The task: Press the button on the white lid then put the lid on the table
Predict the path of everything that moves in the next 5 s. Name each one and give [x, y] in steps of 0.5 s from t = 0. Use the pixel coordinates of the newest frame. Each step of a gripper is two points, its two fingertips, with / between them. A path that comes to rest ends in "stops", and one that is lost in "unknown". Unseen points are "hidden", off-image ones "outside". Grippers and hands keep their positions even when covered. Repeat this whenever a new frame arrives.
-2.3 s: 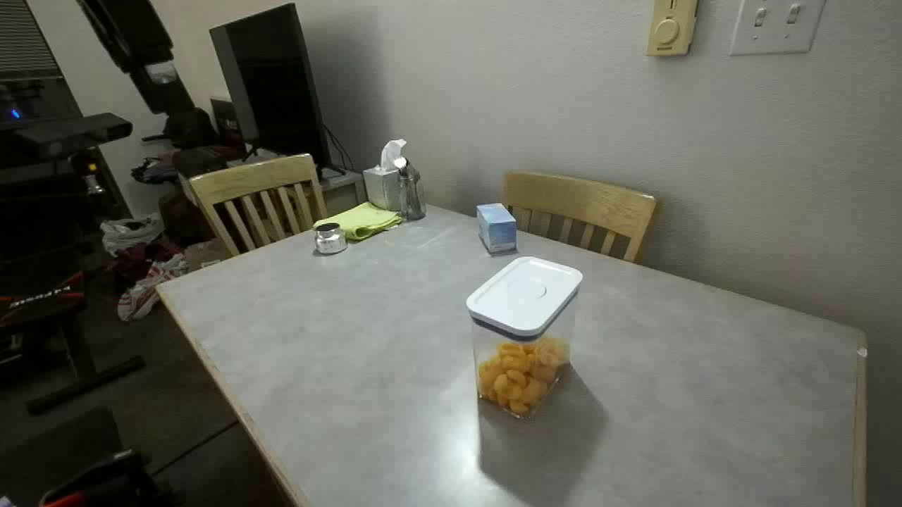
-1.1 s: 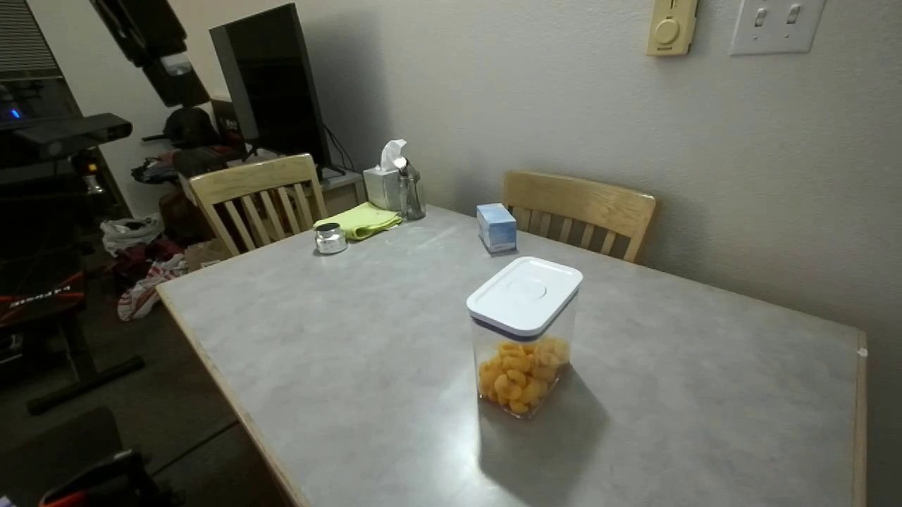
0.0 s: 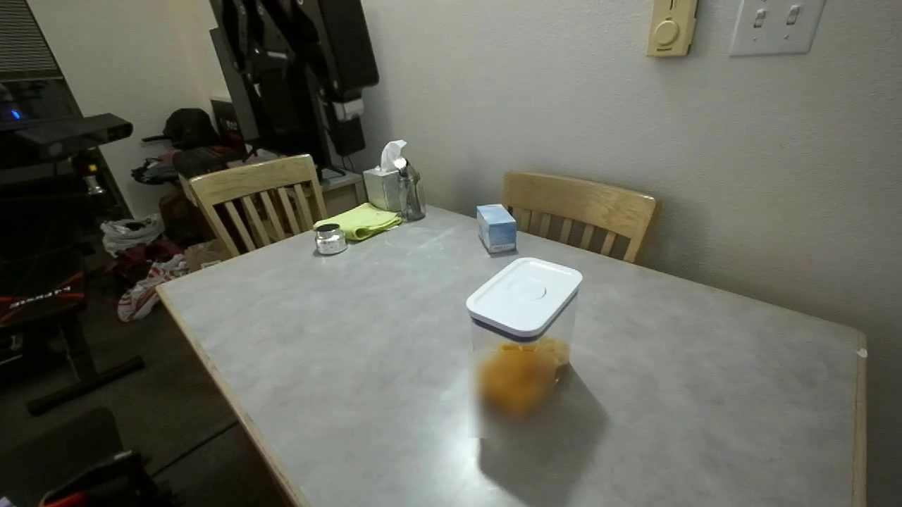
gripper: [352, 147]/[290, 129] [379, 147]/[315, 132] [495, 159]/[416, 156] [538, 153]/[461, 151] [540, 168]/[463, 165] [546, 212]/[474, 204] [552, 233]/[515, 229] [528, 256]/[528, 255] [539, 274]/[538, 274] [540, 286]/[539, 286] [545, 294]/[545, 294]

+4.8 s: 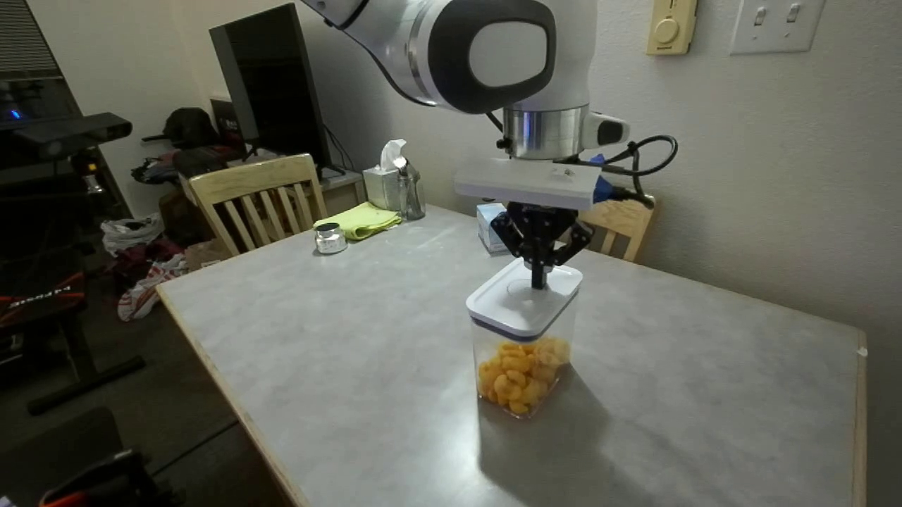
white lid: [524, 296] [531, 315] [533, 314] [533, 314] [533, 314] [523, 318] [505, 324] stops
clear snack container: [523, 348] [530, 370] [530, 369] [530, 369] [530, 369] [521, 373] [505, 380] stops
gripper: [540, 287]/[540, 287] [549, 305]/[548, 305] [550, 295]/[550, 294] [556, 284]/[556, 283] [537, 300]/[536, 300] [527, 314]/[526, 313] [488, 329]/[487, 329] [496, 322]/[495, 322] [517, 306]/[516, 306] [524, 316]/[523, 316] [524, 315]/[524, 315]

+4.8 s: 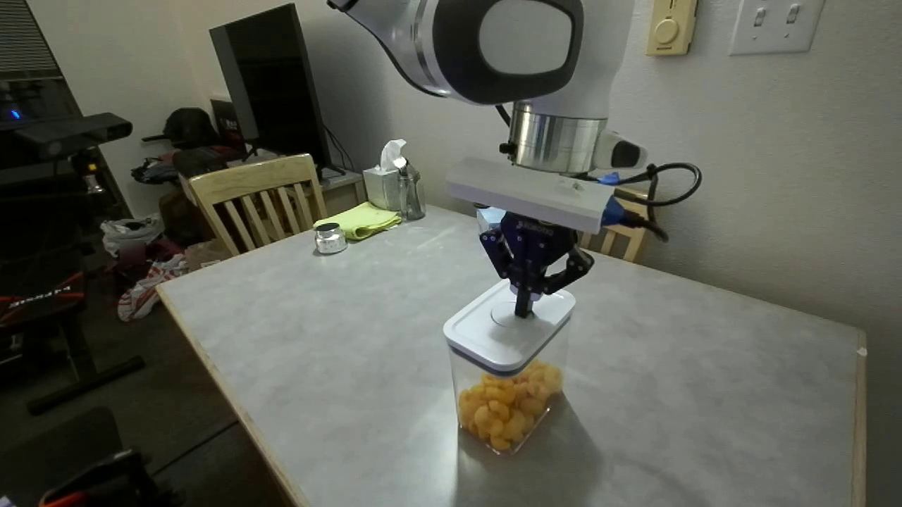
gripper: [524, 316]/[524, 316] [528, 310]/[527, 309] [530, 300]/[529, 300] [520, 307]/[520, 307] [515, 317]/[514, 316] [511, 321]/[510, 320] [503, 321]/[502, 321] [518, 277]/[500, 272] [547, 271]/[492, 257] [541, 299]/[475, 277] [531, 322]/[473, 301]

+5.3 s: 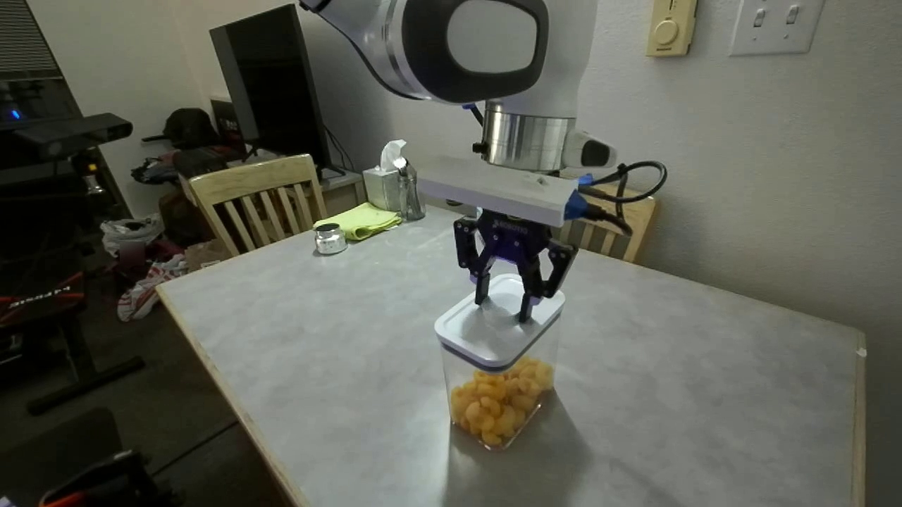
white lid: [500, 320] [502, 313] [507, 254] [474, 235] [467, 259] [462, 287] [458, 309] [459, 316] stops
gripper: [524, 319]/[483, 304] [524, 312]/[488, 299] [529, 251]/[492, 244] [494, 229]/[461, 223] [477, 251]/[449, 246] [476, 293]/[450, 288] [467, 306]/[441, 301] [473, 304]/[436, 296] [495, 263]/[448, 256] [497, 206]/[445, 198] [485, 197]/[433, 186]

